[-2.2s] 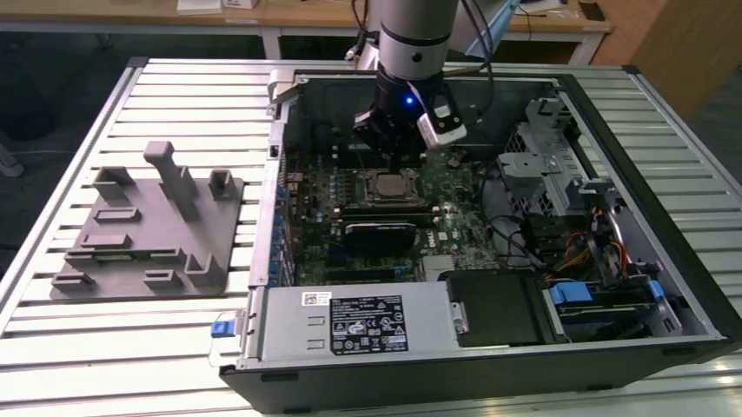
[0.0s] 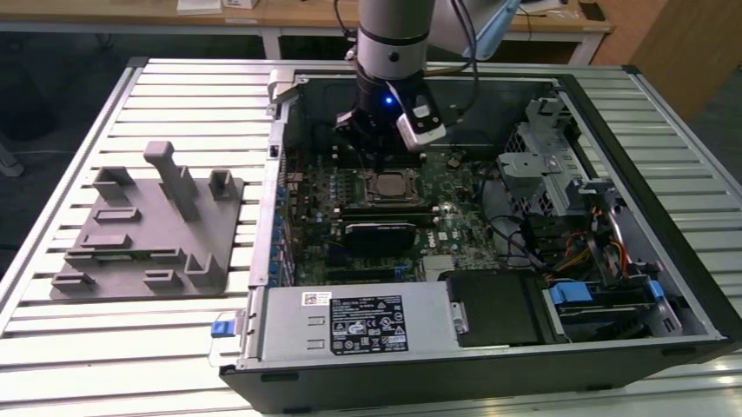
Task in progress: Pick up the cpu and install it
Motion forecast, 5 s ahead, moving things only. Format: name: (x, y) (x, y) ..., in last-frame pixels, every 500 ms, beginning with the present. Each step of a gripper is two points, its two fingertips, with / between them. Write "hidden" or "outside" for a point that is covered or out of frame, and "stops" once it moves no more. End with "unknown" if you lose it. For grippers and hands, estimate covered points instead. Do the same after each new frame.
gripper: (378, 175)/(378, 175) (374, 175)/(374, 175) (369, 175)/(368, 175) (363, 175)/(362, 175) (357, 175)/(356, 175) (355, 175)/(355, 175) (354, 175)/(354, 175) (352, 172)/(352, 172) stops

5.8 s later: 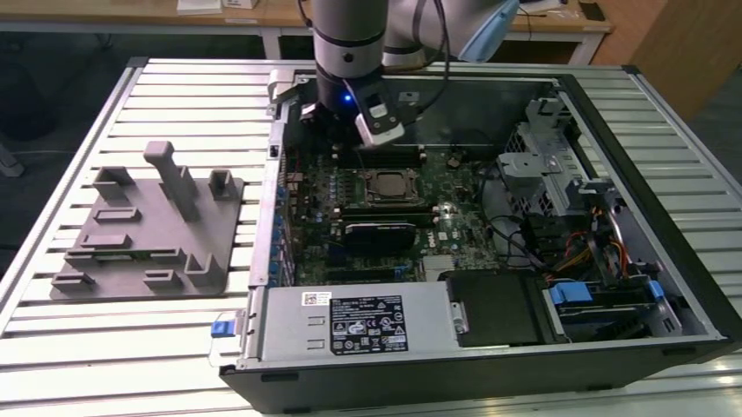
metal CPU socket lever: (359, 159) (359, 159) (359, 159) (359, 159) (359, 159) (359, 159) (359, 159) (360, 158) (361, 157) (366, 155) (374, 156)
gripper: (349, 163)/(348, 163) (347, 159)/(346, 159) (346, 156)/(346, 156) (346, 154)/(346, 154) (346, 153)/(346, 153) (346, 150)/(346, 150) (346, 147)/(346, 147) (346, 147)/(346, 147) (350, 147)/(350, 147) (360, 147)/(360, 147) (370, 147)/(370, 147)

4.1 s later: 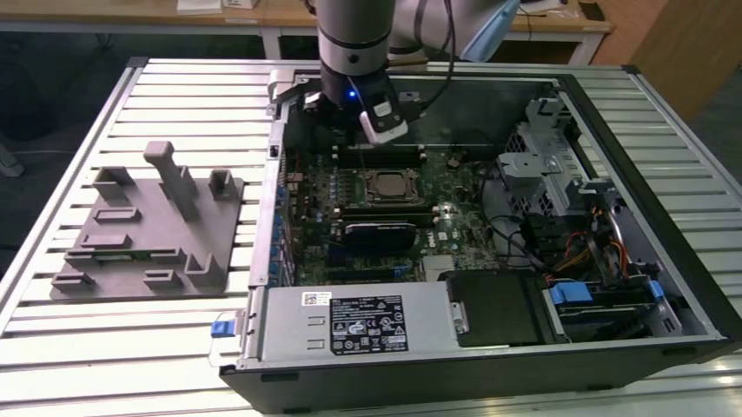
metal CPU socket lever: (362, 156) (367, 155) (379, 159) stops
gripper: (352, 147)/(352, 147) (362, 147)/(362, 147) (372, 147)/(371, 147) (373, 147)/(372, 147) (373, 147)/(373, 147) (374, 148)/(374, 148) (378, 149)/(377, 149) (382, 149)/(381, 149) (385, 150)/(385, 150) (388, 152)/(387, 152) (390, 154)/(390, 154)

